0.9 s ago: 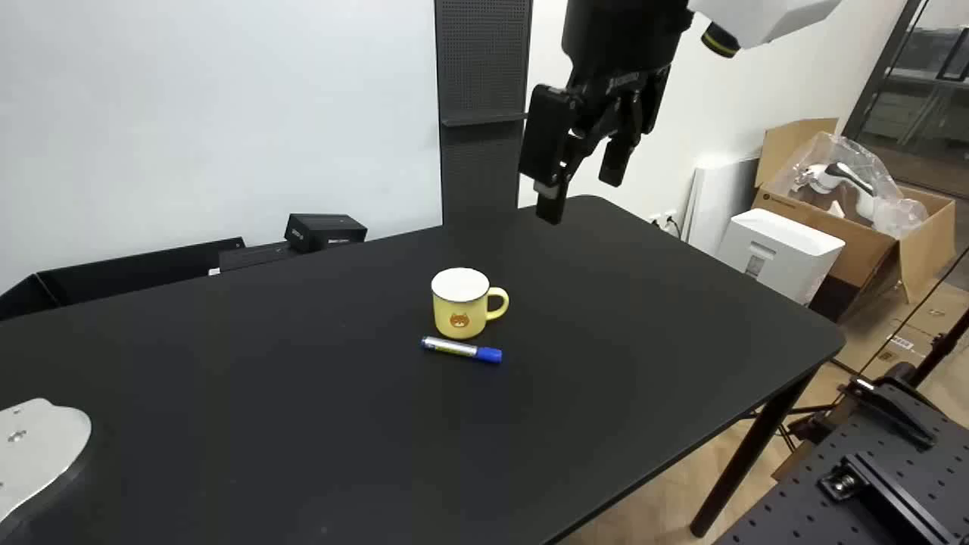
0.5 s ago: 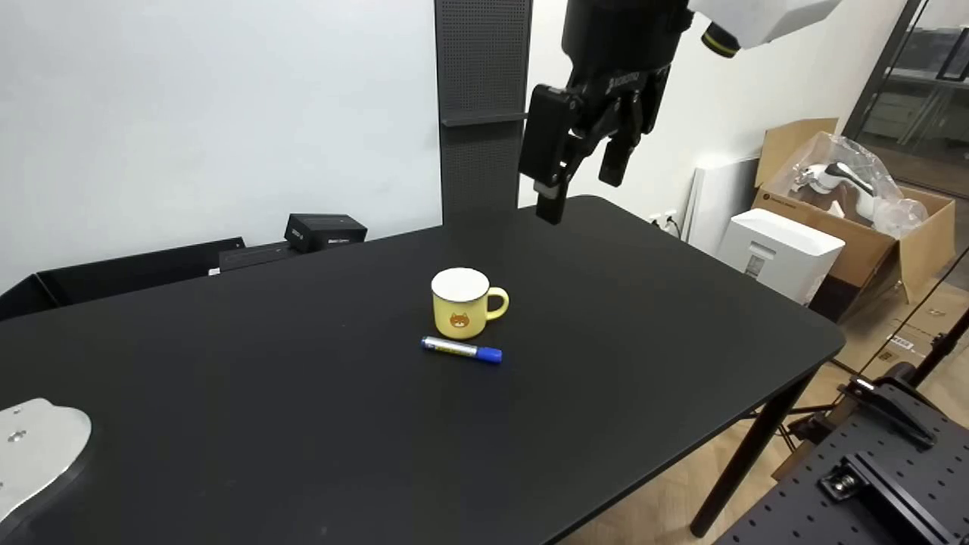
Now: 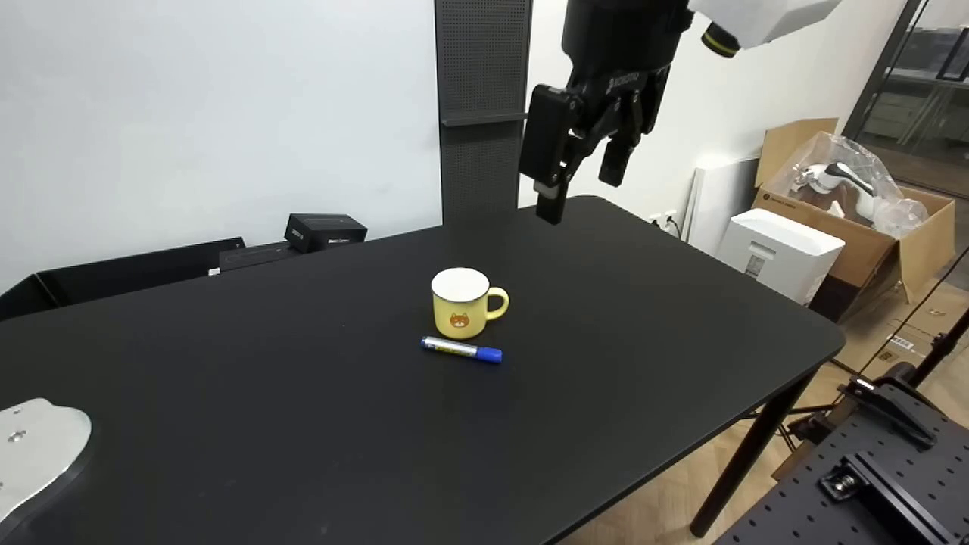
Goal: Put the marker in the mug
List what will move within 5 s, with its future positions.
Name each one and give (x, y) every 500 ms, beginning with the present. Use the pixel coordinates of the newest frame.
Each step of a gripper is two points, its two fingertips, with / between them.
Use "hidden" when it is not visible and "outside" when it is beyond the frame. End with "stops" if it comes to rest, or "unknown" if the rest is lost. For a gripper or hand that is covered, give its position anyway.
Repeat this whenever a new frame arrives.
gripper: (605, 181)/(548, 215) (603, 180)/(547, 214) (597, 197)/(548, 228) (594, 185)/(551, 211) (559, 229)/(523, 257) (552, 228)/(520, 259) (488, 285)/(464, 324) (478, 301)/(456, 341) (473, 319)/(453, 362) (482, 324)/(463, 366) (495, 337)/(480, 372)

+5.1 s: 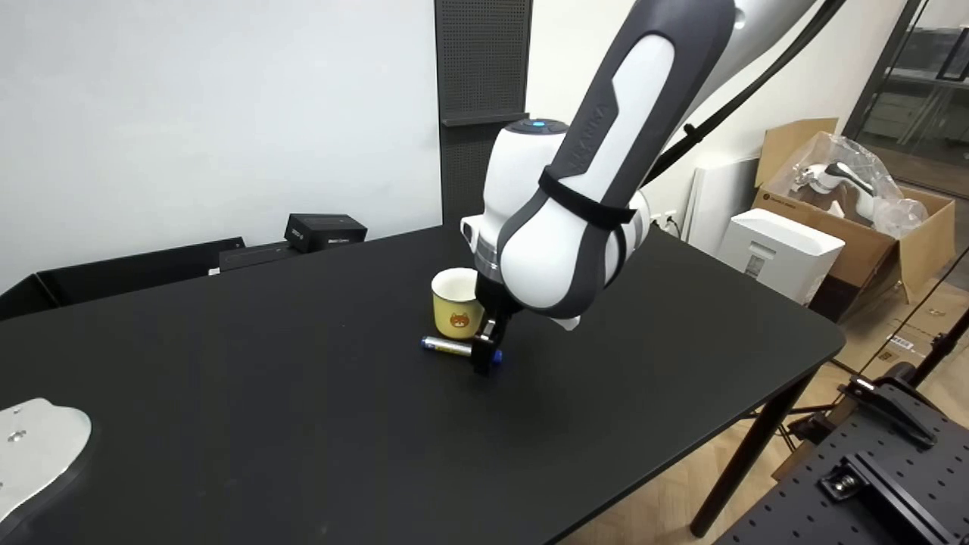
marker with blue cap: (462, 350) (462, 347) (455, 335) (471, 306) (501, 257) (509, 254) (541, 254) (522, 251) (494, 251) (475, 276) (462, 297)
gripper: (495, 338)/(481, 371) (486, 349)/(481, 360) (476, 341)/(472, 350) (495, 307)/(491, 316) (526, 260)/(520, 266) (532, 258)/(526, 263) (562, 255)/(554, 261) (543, 252)/(534, 257) (511, 248)/(502, 252) (496, 263)/(486, 267) (495, 264)/(467, 272)

